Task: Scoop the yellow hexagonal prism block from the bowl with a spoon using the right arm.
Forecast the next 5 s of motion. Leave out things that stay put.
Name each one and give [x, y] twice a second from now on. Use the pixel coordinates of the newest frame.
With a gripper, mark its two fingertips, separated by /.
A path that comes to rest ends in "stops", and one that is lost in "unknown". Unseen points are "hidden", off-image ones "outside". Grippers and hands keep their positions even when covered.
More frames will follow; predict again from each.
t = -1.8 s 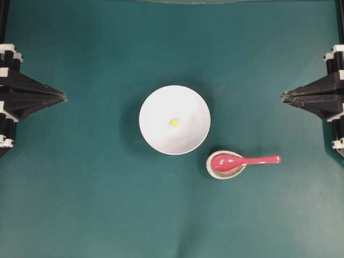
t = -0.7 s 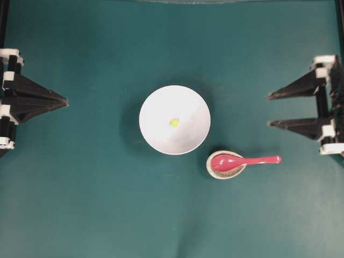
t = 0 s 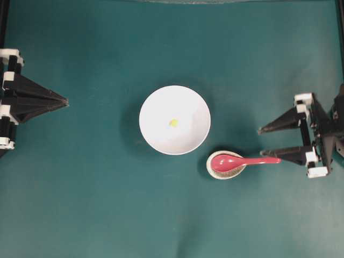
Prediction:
red spoon: [241, 162] [241, 162] [241, 162] [241, 162] [241, 162] [241, 162] [240, 162] [239, 161] [239, 151] [236, 133] [230, 113]
robot's right gripper: [268, 160]/[262, 126] [262, 174]/[257, 142] [258, 176]/[253, 145] [257, 176]/[253, 145] [257, 177]/[253, 147] [256, 175]/[252, 147] [255, 171]/[252, 151] [254, 171]/[251, 152] [255, 160]/[253, 141] [250, 141]/[250, 121] [245, 119]/[247, 100]

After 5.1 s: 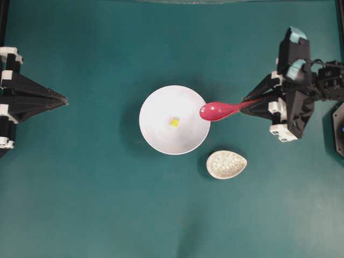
red spoon: [228, 109] [216, 113] [207, 116] [237, 110] [247, 132] [238, 151] [237, 154] [240, 156] [242, 156] [241, 162] [240, 164]
robot's right gripper: [242, 115]/[245, 96] [224, 115]/[227, 102] [222, 113]/[224, 100] [261, 108]/[263, 94] [271, 132]/[271, 118] [259, 151]/[259, 138] [255, 155]/[256, 142] [254, 162]/[255, 135] [258, 168]/[254, 137] [261, 167]/[255, 136] [262, 165]/[255, 134]

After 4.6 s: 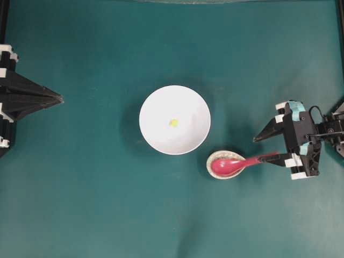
red spoon: [240, 164] [240, 163] [240, 163] [240, 163] [240, 163] [240, 163] [240, 163] [240, 163] [239, 163] [239, 157] [226, 143]
robot's right gripper: [262, 165]/[255, 134] [263, 164]/[257, 133] [263, 166]/[258, 136] [258, 173]/[254, 143] [258, 175]/[254, 145] [258, 176]/[253, 148] [257, 175]/[253, 148] [256, 170]/[254, 153] [256, 171]/[253, 154] [255, 166]/[253, 148] [243, 153]/[242, 134]

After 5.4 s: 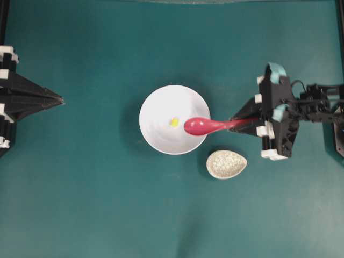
red spoon: [213, 126] [209, 109] [201, 111] [196, 115] [196, 118] [192, 118] [183, 116] [172, 117] [167, 118] [170, 114] [173, 112]
yellow hexagonal block: [174, 123] [174, 123] [174, 123] [174, 123] [174, 123] [171, 122] [163, 122] [152, 120] [151, 119] [155, 115] [158, 112]
robot's right gripper: [232, 134]/[232, 116] [233, 116]/[233, 98] [226, 117]/[227, 99] [219, 119]/[220, 102] [218, 121]/[219, 105] [217, 123]/[218, 107] [203, 120]/[204, 104] [189, 121]/[191, 105] [183, 121]/[185, 105] [186, 120]/[189, 104] [190, 118]/[193, 102]

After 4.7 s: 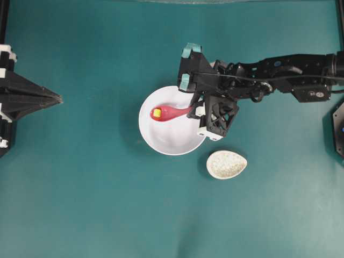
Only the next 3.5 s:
red spoon: [171, 112] [175, 112] [178, 112] [180, 110] [183, 106] [189, 104] stops
yellow hexagonal block: [157, 113] [159, 112] [162, 111] [164, 108] [167, 104] [173, 102] stops
robot's right gripper: [188, 119]/[191, 103] [192, 117]/[195, 101] [195, 118]/[198, 102] [196, 119]/[199, 102] [205, 116]/[207, 98] [209, 114]/[211, 96] stops

